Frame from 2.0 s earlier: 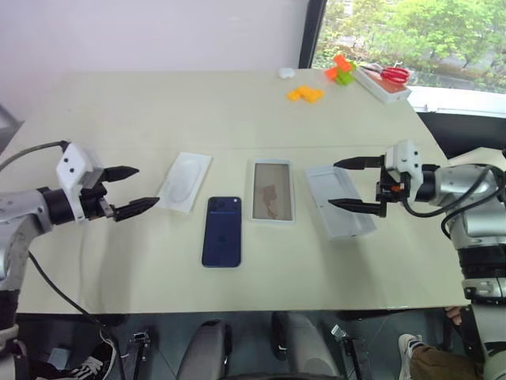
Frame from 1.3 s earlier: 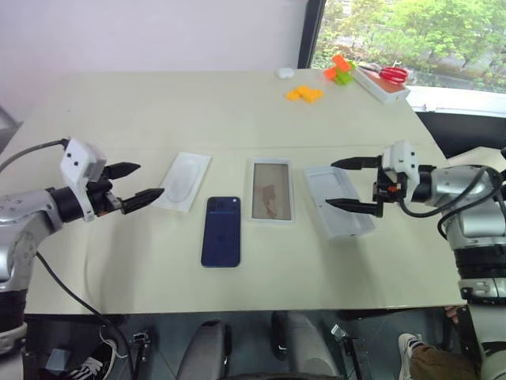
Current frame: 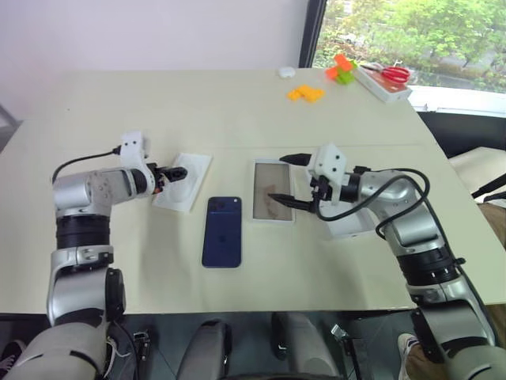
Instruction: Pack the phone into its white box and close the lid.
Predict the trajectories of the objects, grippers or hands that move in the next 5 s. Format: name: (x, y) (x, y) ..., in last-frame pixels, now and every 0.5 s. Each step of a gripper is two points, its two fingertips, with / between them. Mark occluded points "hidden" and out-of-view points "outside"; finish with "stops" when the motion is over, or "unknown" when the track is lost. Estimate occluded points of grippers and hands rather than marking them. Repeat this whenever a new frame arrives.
white insert tray: (183, 182) (190, 178) (219, 181) (248, 184) (267, 185) (270, 187) (272, 188) stops
left gripper: (187, 171)/(182, 176) (179, 174)/(178, 177) (208, 176)/(207, 178) (237, 178)/(236, 180) (254, 178)/(254, 180) (247, 173)/(248, 175) (240, 168)/(243, 171) (211, 177)/(227, 192) (205, 187)/(224, 206) (205, 185)/(224, 203) (188, 199)/(195, 205)
right gripper: (279, 159)/(267, 195) (277, 160)/(265, 196) (295, 164)/(284, 199) (313, 168)/(303, 202) (320, 170)/(310, 201) (304, 172)/(297, 192) (287, 174)/(285, 183) (266, 187)/(265, 190) (263, 190)/(263, 193) (267, 190)/(267, 193) (258, 165)/(253, 198)

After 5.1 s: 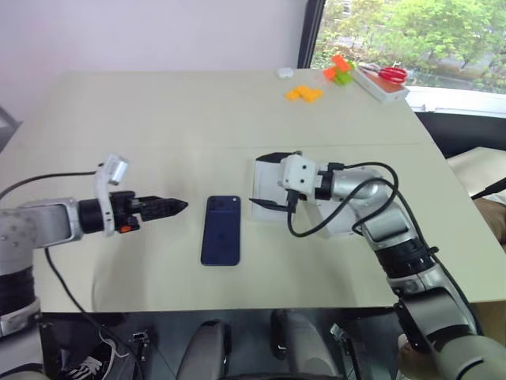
white insert tray: (274, 189) (274, 189) (274, 189) (274, 189) (274, 189) (274, 189) (274, 189) (274, 189) (274, 189) (274, 189) (268, 200)
white box base: (273, 191) (273, 191) (273, 191) (273, 191) (273, 191) (273, 191) (273, 191) (273, 191) (273, 191) (273, 191) (268, 202)
dark blue phone: (222, 232) (222, 232) (222, 232) (222, 232) (224, 233) (222, 231) (219, 232) (219, 224) (209, 214) (200, 205) (203, 203)
left gripper: (184, 203)/(188, 205) (180, 225)/(179, 227) (208, 231)/(203, 235) (223, 227)/(212, 234) (225, 225)/(217, 232) (238, 228)/(228, 234) (230, 234)/(223, 238) (220, 232)/(218, 234) (212, 222)/(210, 225) (205, 212)/(202, 215) (208, 211)/(206, 214)
right gripper: (255, 159)/(249, 199) (244, 226)/(244, 228) (248, 227)/(248, 230) (245, 228)/(245, 230) (240, 228)/(240, 230) (237, 228)/(237, 230) (236, 227)/(236, 230) (243, 224)/(242, 230) (256, 217)/(253, 234) (269, 210)/(265, 238) (267, 223)/(264, 242)

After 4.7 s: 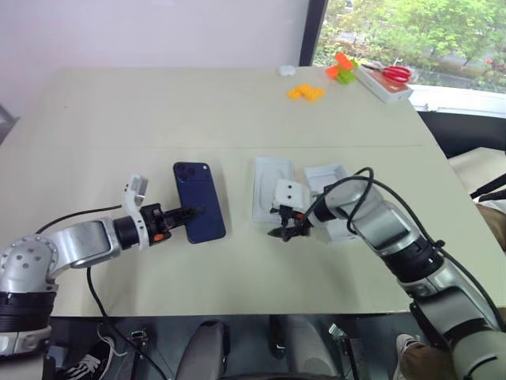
white insert tray: (274, 189) (265, 208) (256, 214) (255, 215) (255, 215) (255, 215) (255, 215) hidden hidden hidden hidden
white box base: (273, 191) (264, 209) (256, 215) stops
dark blue phone: (198, 203) (206, 204) (214, 204) (223, 206) (235, 204) (243, 209) (251, 213) (253, 215) stops
left gripper: (203, 210)/(201, 213) (211, 212)/(209, 215) (218, 212)/(215, 215) (228, 214)/(225, 217) (240, 209)/(236, 213) (250, 207)/(242, 213) (259, 205)/(248, 213) (254, 205)/(243, 211) (242, 197)/(235, 201) (236, 192)/(234, 195) (241, 209)/(240, 212)
right gripper: (270, 210)/(266, 234) (264, 232)/(263, 248) (258, 232)/(257, 250) (269, 214)/(268, 246) (275, 207)/(274, 243) (274, 204)/(271, 240) (273, 201)/(269, 236) (269, 200)/(267, 236) (266, 199)/(263, 228) (261, 206)/(258, 216) (260, 216)/(259, 218)

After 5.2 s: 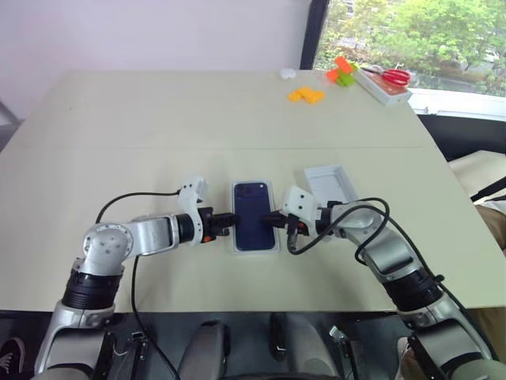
white box lid with phone picture: (339, 201) (339, 201) (338, 200) (336, 198) (334, 196) (326, 183) (289, 166) (266, 154) (261, 169) (234, 198) (236, 202)
left gripper: (239, 218)/(238, 220) (236, 211)/(236, 213) (228, 198)/(232, 208) (217, 185)/(226, 204) (205, 173)/(220, 200) (203, 176)/(218, 203) (196, 168)/(212, 190) (196, 168)/(211, 189) (197, 169)/(213, 189) (197, 169)/(213, 189) (204, 185)/(217, 200)
right gripper: (261, 217)/(261, 219) (263, 211)/(263, 214) (278, 198)/(279, 203) (294, 193)/(296, 199) (310, 188)/(313, 196) (305, 180)/(308, 185) (278, 153)/(281, 157) (256, 141)/(258, 145) (251, 150)/(254, 154) (225, 175)/(227, 179) (227, 179)/(229, 183)

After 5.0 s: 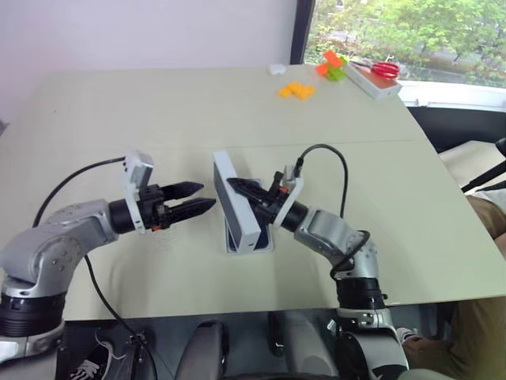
white box lid with phone picture: (236, 202) (240, 202) (243, 203) (223, 207) (220, 205) (220, 205) (220, 205) (224, 204) (226, 198) (223, 191) (224, 190)
left gripper: (204, 185)/(217, 200) (217, 195)/(221, 197) (230, 197)/(233, 199) (232, 199)/(236, 201) (217, 185)/(220, 188) (187, 210)/(189, 212) (190, 222)/(192, 224) (203, 218)/(205, 220) (213, 223)/(214, 225) (212, 227)/(214, 229) (189, 208)/(191, 210)
right gripper: (227, 179)/(229, 183) (233, 178)/(236, 182) (238, 178)/(241, 185) (252, 189)/(253, 197) (263, 170)/(268, 181) (278, 157)/(279, 160) (255, 174)/(254, 177) (254, 198)/(253, 200) (251, 204)/(251, 206) (252, 203)/(252, 206) (258, 182)/(257, 185)

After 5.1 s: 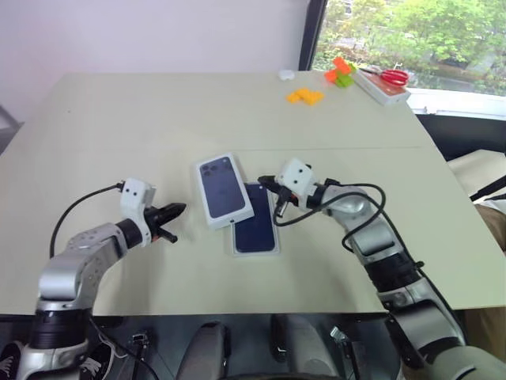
white box lid with phone picture: (225, 190) (224, 191) (225, 192) (228, 192) (229, 191) (231, 190) (232, 190) (232, 190) (243, 191) (250, 198) (256, 205)
left gripper: (184, 204)/(187, 206) (198, 202)/(199, 204) (206, 203)/(207, 205) (203, 209)/(205, 211) (199, 216)/(201, 219) (191, 213)/(194, 215) (200, 204)/(202, 207) (209, 196)/(211, 198) (218, 196)/(221, 199) (225, 204)/(228, 207) (232, 215)/(234, 217)
right gripper: (259, 178)/(258, 180) (254, 182)/(253, 185) (245, 192)/(244, 195) (253, 191)/(252, 194) (260, 190)/(260, 193) (264, 185)/(263, 188) (259, 185)/(258, 187) (253, 184)/(252, 187) (264, 188)/(263, 190) (272, 193)/(272, 195) (279, 199)/(278, 201)

